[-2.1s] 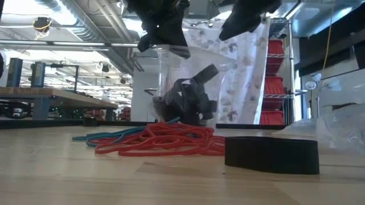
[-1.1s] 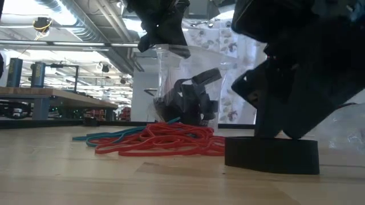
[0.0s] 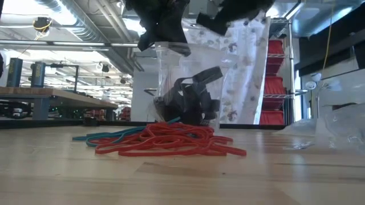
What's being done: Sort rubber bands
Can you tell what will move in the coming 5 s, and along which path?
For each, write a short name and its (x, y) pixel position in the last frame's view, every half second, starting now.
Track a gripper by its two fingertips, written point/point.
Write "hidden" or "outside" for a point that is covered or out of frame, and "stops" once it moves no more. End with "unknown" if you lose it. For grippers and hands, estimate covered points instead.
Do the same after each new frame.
wide black rubber band: (212, 24) (207, 54) (206, 72) (211, 71) (221, 80) (226, 86) (226, 87) (229, 87) (232, 85) stops
clear bag of black bands: (192, 86) (192, 86) (193, 85) (195, 83) (201, 88) (204, 89) (204, 90) (206, 89) (209, 88) stops
robot's left gripper: (189, 55)/(189, 55) (189, 55)/(189, 55) (190, 54)/(190, 54) (194, 49)/(194, 49) (192, 35)/(193, 33) (172, 48)/(172, 45) (175, 54)/(175, 52) (177, 54)/(177, 54) (181, 42)/(181, 42) stops
robot's right gripper: (214, 25)/(214, 25) (208, 47)/(208, 47) (237, 42)/(234, 46) (221, 53)/(221, 54) (236, 67)/(236, 67) (241, 73)/(241, 73) (240, 72)/(240, 72) (239, 60)/(239, 60) (195, 10)/(193, 18) (187, 37)/(186, 41) (185, 42)/(184, 43)

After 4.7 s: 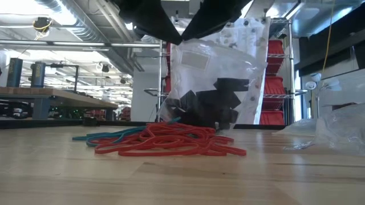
wide black rubber band: (233, 85) (234, 87) (233, 85) (226, 84) (200, 91) (178, 110) (171, 116) stops
clear bag of black bands: (210, 87) (212, 89) (210, 91) (206, 93) (186, 93) (164, 109) (161, 118) stops
clear zip bag: (305, 128) (305, 128) (305, 128) (305, 128) (305, 128) (305, 128) (305, 128) (305, 128) (291, 116) (270, 93) (259, 85)
robot's left gripper: (181, 42)/(181, 42) (181, 42)/(181, 42) (179, 44)/(179, 44) (175, 51)/(175, 51) (170, 55)/(171, 55) (159, 54)/(162, 52) (177, 54)/(180, 45) (176, 68)/(179, 62) (181, 61)/(184, 54) (200, 29)/(199, 25) (216, 18)/(217, 17)
robot's right gripper: (184, 39)/(184, 42) (187, 44)/(187, 44) (222, 53)/(221, 54) (252, 67)/(251, 66) (229, 71)/(229, 69) (268, 82)/(264, 79) (304, 111)/(306, 108) (304, 137)/(307, 135) (296, 135)/(296, 135) (261, 52)/(261, 52) (250, 23)/(250, 23)

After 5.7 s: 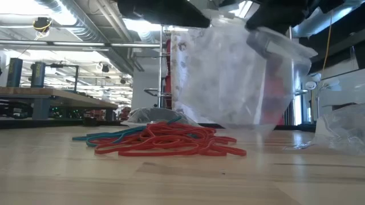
clear zip bag: (244, 73) (244, 72) (243, 73) (243, 77) (241, 80) (240, 79) (236, 77) (231, 76) (229, 76) (231, 77) (224, 78)
robot's left gripper: (211, 23)/(209, 23) (215, 16)/(214, 16) (215, 14)/(215, 14) (214, 28)/(214, 28) (214, 29)/(214, 29) (214, 28)/(214, 28) (211, 27)/(211, 27) (197, 29)/(197, 29) (202, 28)/(202, 28) (205, 31)/(205, 31) (202, 33)/(203, 32)
robot's right gripper: (248, 27)/(248, 27) (248, 26)/(248, 26) (245, 23)/(244, 26) (235, 0)/(229, 11) (226, 32)/(223, 38) (229, 37)/(228, 38) (252, 38)/(252, 39) (273, 43)/(272, 44) (250, 7)/(246, 15) (243, 29)/(237, 37) (235, 53)/(234, 53)

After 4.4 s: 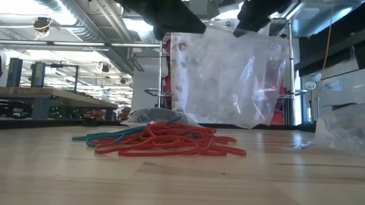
clear zip bag: (232, 76) (226, 79) (212, 75) (208, 74) (204, 77) (201, 80) (197, 84) (187, 80) (177, 76) (169, 80) (179, 86)
robot's left gripper: (205, 30)/(205, 30) (205, 33)/(205, 33) (196, 17)/(199, 5) (207, 40)/(211, 25) (207, 35)/(211, 19) (206, 56)/(211, 43) (199, 65)/(203, 53) (198, 62)/(198, 62) (196, 35)/(196, 35) (179, 52)/(179, 52) (172, 59)/(172, 59)
robot's right gripper: (243, 27)/(236, 36) (237, 46)/(236, 48) (226, 57)/(226, 57) (214, 55)/(214, 55) (216, 57)/(216, 57) (210, 60)/(210, 60) (209, 59)/(209, 59) (205, 53)/(205, 53) (201, 58)/(201, 58) (184, 99)/(184, 99) (209, 62)/(206, 65)

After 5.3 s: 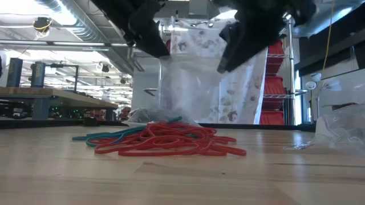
clear zip bag: (188, 90) (187, 87) (182, 83) stops
red rubber band: (218, 146) (218, 146) (218, 146) (218, 146) (221, 145) (227, 125) (232, 46) (208, 20) (188, 22) (195, 32) (192, 36)
robot's right gripper: (232, 70)/(224, 72) (223, 55)/(217, 57) (222, 32)/(217, 34) (246, 86)/(235, 86) (233, 146)/(226, 142) (249, 108)/(249, 108) outside outside outside (200, 15)/(200, 15) (193, 14)/(194, 14)

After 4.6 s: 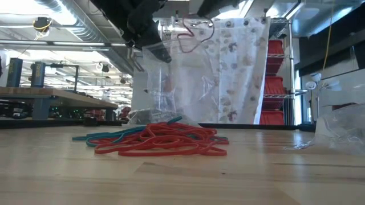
red rubber band: (196, 33) (192, 37) (189, 48) (189, 75) (185, 104) (185, 111) stops
red rubber band: (197, 137) (197, 137) (197, 137) (197, 137) (197, 137) (197, 137) (204, 126) (225, 93) (219, 51) (204, 22) (230, 71)
tangled red rubber band: (182, 131) (182, 131) (182, 131) (182, 131) (182, 131) (182, 131) (186, 128) (196, 118) (196, 97) (191, 78) (217, 117)
teal rubber band: (163, 129) (163, 129) (163, 129) (163, 129) (163, 129) (163, 129) (164, 129) (168, 129) (175, 122) (177, 114) (183, 129)
teal rubber band: (205, 138) (205, 138) (205, 138) (205, 138) (205, 138) (205, 138) (208, 138) (216, 139) (220, 140) stops
robot's left gripper: (170, 61)/(170, 61) (172, 60)/(172, 60) (175, 55)/(175, 55) stops
robot's right gripper: (200, 15)/(200, 15) (194, 15)/(194, 15) (192, 18)/(192, 18) (197, 12)/(197, 18) (217, 55)/(211, 61) (229, 139)/(227, 139) (224, 145)/(224, 145) (254, 90)/(254, 90) outside outside (243, 24)/(243, 24)

